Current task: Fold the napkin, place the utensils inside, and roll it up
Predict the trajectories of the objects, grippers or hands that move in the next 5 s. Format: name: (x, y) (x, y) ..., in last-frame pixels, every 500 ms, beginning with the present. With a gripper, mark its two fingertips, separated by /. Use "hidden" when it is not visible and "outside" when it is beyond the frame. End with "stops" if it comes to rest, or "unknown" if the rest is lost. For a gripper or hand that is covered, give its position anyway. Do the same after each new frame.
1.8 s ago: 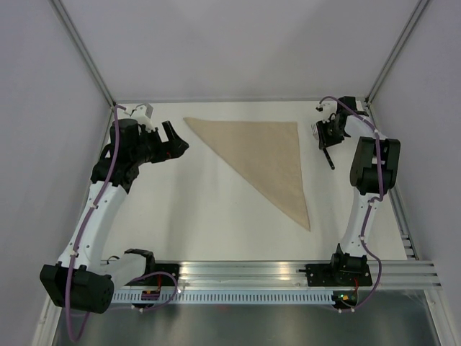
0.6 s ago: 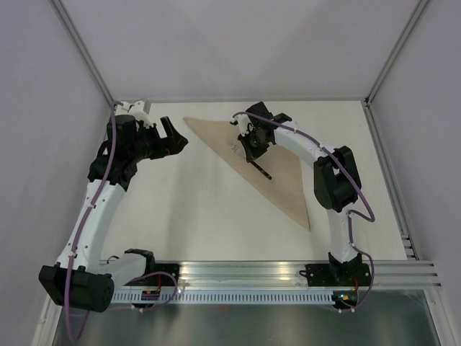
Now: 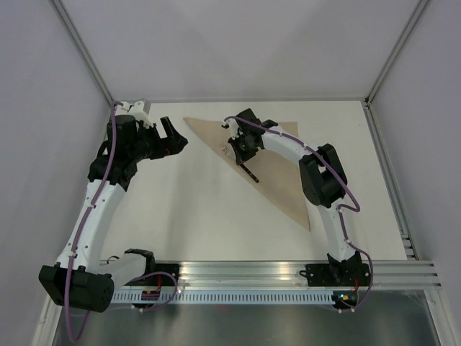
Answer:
robot's left gripper: (164, 145)/(186, 140) (164, 145)/(186, 141) (165, 145)/(186, 141) (165, 146)/(186, 141) (167, 145)/(188, 140) (235, 165)/(255, 179) (283, 219)/(291, 240) (296, 221)/(302, 238) (303, 220)/(308, 232) (307, 228)/(307, 228) (311, 230)/(311, 230)
robot's right gripper: (239, 162)/(239, 162) (237, 161)/(237, 161) (236, 159)/(236, 159) (236, 162)/(236, 161) (232, 161)/(240, 155) (308, 96)/(323, 96) (326, 118)/(340, 119) (327, 120)/(341, 121) stops

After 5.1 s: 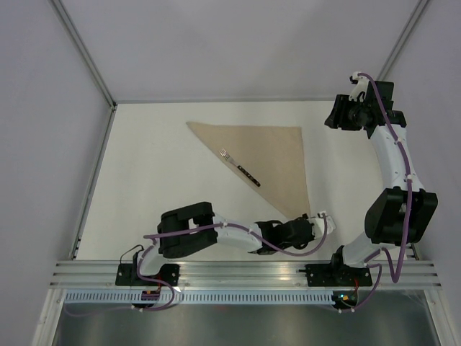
beige cloth napkin: (267, 162) (262, 154) (260, 150) (258, 149) (258, 149) (258, 149) (258, 149) (258, 149) (258, 149) (258, 149) (254, 150)
robot's left gripper: (311, 226)/(311, 226) (266, 162)/(266, 162) (236, 151)/(236, 151) (229, 150)/(229, 150) (227, 151)/(227, 151) (206, 146)/(214, 143) (185, 125)/(192, 121) (188, 132)/(194, 127) (190, 131)/(193, 128) (192, 129)/(192, 129) (181, 131)/(181, 131)
robot's right gripper: (327, 122)/(338, 123) (326, 121)/(337, 122) (324, 121)/(335, 122) (323, 121)/(334, 122) (323, 122)/(334, 123) (323, 123)/(333, 123) (322, 123)/(333, 123) (321, 123)/(332, 124) (320, 124)/(331, 125) (320, 125)/(330, 125) (316, 127)/(327, 128)

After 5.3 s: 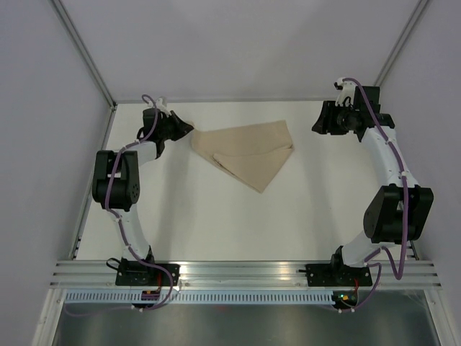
beige cloth napkin: (251, 151) (255, 153) (257, 155) (259, 156) (259, 157) (259, 157) (259, 157) (259, 157) (259, 157) (257, 159) (254, 160)
robot's left gripper: (193, 128)/(193, 128) (241, 151)/(241, 151) (249, 167)/(249, 167) (254, 179)/(254, 179) (255, 180)/(260, 184) (266, 184)/(270, 190) (266, 168)/(273, 174) (213, 124)/(215, 124) (217, 147)/(217, 147) (220, 163)/(220, 163) (218, 175)/(218, 175)
robot's right gripper: (313, 128)/(323, 128) (310, 130)/(320, 129) (308, 130)/(318, 129) (307, 131)/(316, 131) (306, 132)/(316, 132) (300, 136)/(309, 135) (297, 139)/(307, 138) (300, 151)/(303, 151) (299, 159)/(300, 159) (284, 159)/(284, 159) (282, 156)/(285, 155)

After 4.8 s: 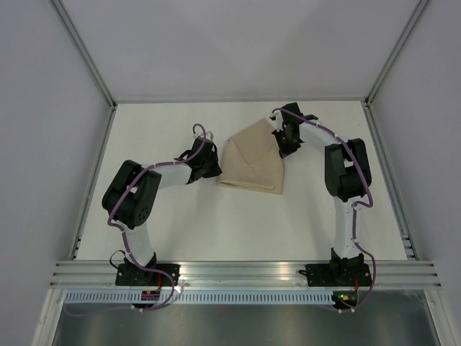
beige cloth napkin: (254, 160) (254, 160) (254, 160) (254, 160) (254, 160) (254, 160) (255, 160) (259, 163) (264, 170) stops
robot's left gripper: (221, 171)/(221, 171) (213, 172)/(214, 171) (200, 152)/(209, 150) (194, 149)/(204, 147) (193, 149)/(203, 147) (193, 151)/(203, 150) (196, 154)/(206, 154) (209, 167)/(219, 170) (237, 192)/(246, 201) (247, 194)/(253, 208) (251, 189)/(255, 204)
robot's right gripper: (282, 156)/(283, 156) (289, 151)/(298, 147) (268, 169)/(276, 156) (249, 189)/(253, 175) (247, 192)/(249, 179) (247, 188)/(248, 181) (248, 185)/(248, 183) (253, 190)/(253, 188) (257, 198)/(257, 196) stops

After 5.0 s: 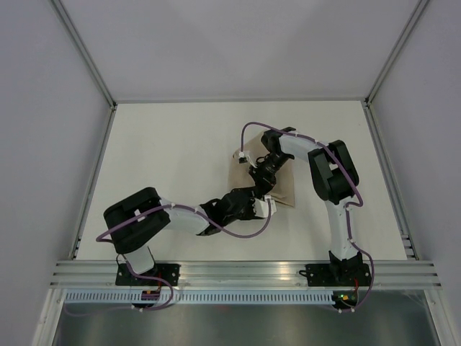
beige cloth napkin: (264, 172) (264, 173) (263, 174) (261, 173) (260, 174) (258, 175) (257, 175) (254, 175) (251, 175) stops
robot's left gripper: (251, 189)/(255, 204) (252, 188)/(255, 202) (256, 199)/(256, 199) (258, 201)/(258, 201) (258, 203)/(258, 203) (254, 202)/(254, 202) (251, 201)/(251, 201) (250, 203)/(250, 203) (249, 202)/(249, 202) (247, 199)/(249, 201) (238, 191)/(242, 194)
robot's right gripper: (257, 198)/(258, 197) (258, 200)/(258, 199) (259, 201)/(259, 200) (263, 204)/(264, 197) (274, 186)/(278, 179) (282, 185)/(286, 175) (273, 197)/(275, 183) (260, 207)/(260, 192) (253, 203)/(253, 196) (255, 199)/(255, 197) (250, 197)/(249, 196)

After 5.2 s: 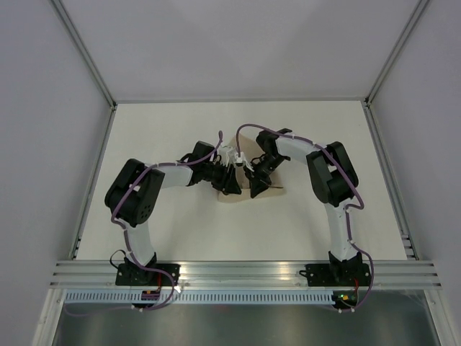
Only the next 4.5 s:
beige cloth napkin: (249, 173) (253, 174) (257, 176) (258, 177) (260, 177) (263, 177) (265, 178) (267, 181) (267, 183) (267, 185)
robot's left gripper: (236, 189)/(241, 192) (232, 158)/(238, 164) (248, 180)/(254, 191) (248, 193)/(252, 208) (256, 195)/(258, 204) (259, 200)/(260, 204) (263, 201)/(264, 204) (264, 204)/(265, 205) (264, 206)/(264, 207) (264, 209)/(264, 209)
robot's right gripper: (252, 196)/(252, 195) (255, 200)/(255, 199) (257, 203)/(257, 202) (257, 203)/(257, 203) (258, 203)/(259, 203) (261, 202)/(261, 202) (266, 197)/(267, 193) (276, 178)/(279, 172) (276, 201)/(278, 189) (268, 208)/(269, 195)

